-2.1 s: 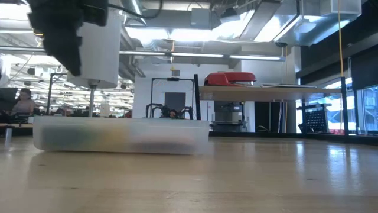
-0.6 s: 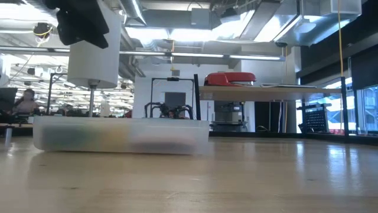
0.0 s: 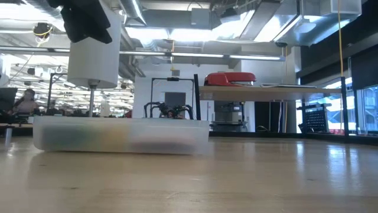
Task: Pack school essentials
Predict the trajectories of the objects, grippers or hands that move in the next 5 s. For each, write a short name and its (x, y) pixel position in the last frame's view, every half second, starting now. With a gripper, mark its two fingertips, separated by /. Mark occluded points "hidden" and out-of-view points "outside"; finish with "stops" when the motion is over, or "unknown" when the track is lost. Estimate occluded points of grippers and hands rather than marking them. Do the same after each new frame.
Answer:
robot's left gripper: (110, 40)/(108, 27) (116, 22)/(112, 6) (116, 18)/(111, 1) (121, 10)/outside stops

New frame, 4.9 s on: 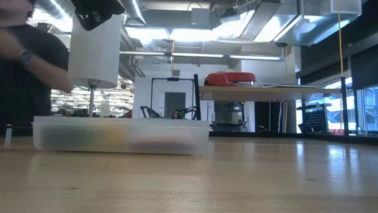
flat yellow eraser: hidden hidden hidden (347, 102) (310, 114) (307, 137) (302, 140) (216, 86) (185, 105) (181, 114) (181, 115)
robot's right gripper: outside outside outside (336, 101)/(338, 107) (300, 111)/(297, 114) (305, 142)/(300, 143) (298, 140)/(293, 142) (212, 84)/(213, 88) (182, 103)/(184, 105) (178, 112)/(180, 114) (180, 113)/(181, 115)

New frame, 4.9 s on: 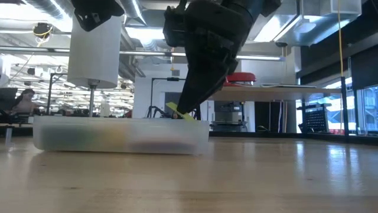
flat yellow eraser: (181, 113) (178, 123) (169, 140) stops
robot's left gripper: (122, 11)/outside (122, 11)/outside (121, 10)/outside (116, 20)/(111, 3) (119, 39)/(118, 29) (138, 67)/(137, 64) (148, 97)/(148, 96) (141, 119)/(141, 120) (144, 124)/(143, 125) (143, 125)/(142, 127) (157, 116)/(155, 117)
robot's right gripper: (180, 113)/(181, 115) (179, 112)/(182, 115) (179, 112)/(182, 116) (174, 90)/(178, 96) (179, 24)/(185, 34) outside outside outside outside outside/(210, 1) outside/(210, 1)

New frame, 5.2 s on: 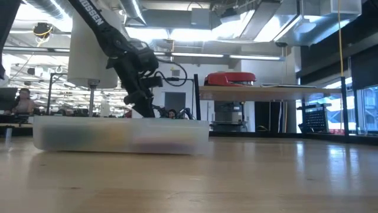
purple pen: hidden hidden hidden hidden hidden hidden hidden hidden hidden (145, 95) (141, 87)
robot's left gripper: (155, 119)/(154, 120) (152, 131)/(151, 133) (150, 132)/(149, 133) (147, 134)/(145, 135) (147, 134)/(145, 135) (147, 134)/(146, 135) (146, 134)/(146, 135) (145, 133)/(145, 134) (141, 120)/(141, 120) (135, 95)/(135, 95) (126, 75)/(126, 75)

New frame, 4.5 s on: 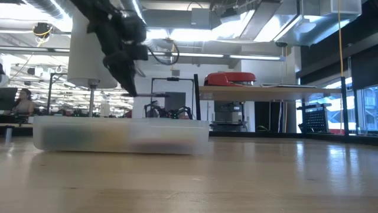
purple pen: (145, 95) (141, 87) (136, 79) (131, 72) (138, 99) (137, 115) (141, 116) hidden hidden hidden hidden
robot's left gripper: (135, 95)/(135, 95) (126, 75)/(126, 75) (115, 64)/(114, 63) (111, 73)/(110, 72) (117, 101)/(116, 100) (123, 116)/(122, 116) (128, 116)/(127, 116) (126, 117)/(123, 117) (120, 102)/(120, 102) (110, 19)/(110, 19) outside

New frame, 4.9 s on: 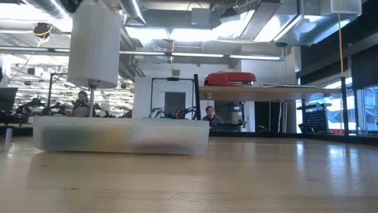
translucent pencil box with teal lid: (121, 135) (121, 135) (121, 135) (121, 135) (121, 135) (119, 135) (117, 135) (115, 134) (107, 132) (102, 131) (103, 130)
flat yellow eraser: (169, 140) (169, 140) (169, 140) (169, 140) (169, 140) (168, 140) (166, 141) (163, 141) (156, 142) (157, 143) (164, 145)
robot's left gripper: outside (90, 41)/(90, 41) (89, 92)/(89, 92) (90, 119)/(90, 119) (98, 128)/(98, 128) (106, 131)/(106, 131) (107, 130)/(107, 130) (108, 128)/(108, 128) (108, 118)/(108, 118) (100, 119)/(100, 119) (98, 118)/(98, 118)
robot's right gripper: outside (224, 8)/(224, 8) (225, 82)/(225, 82) (214, 120)/(214, 120) (207, 132)/(207, 132) (199, 128)/(199, 128) (197, 126)/(198, 126) (197, 121)/(197, 121) (199, 120)/(200, 120) (193, 103)/(193, 103) (198, 104)/(198, 104)

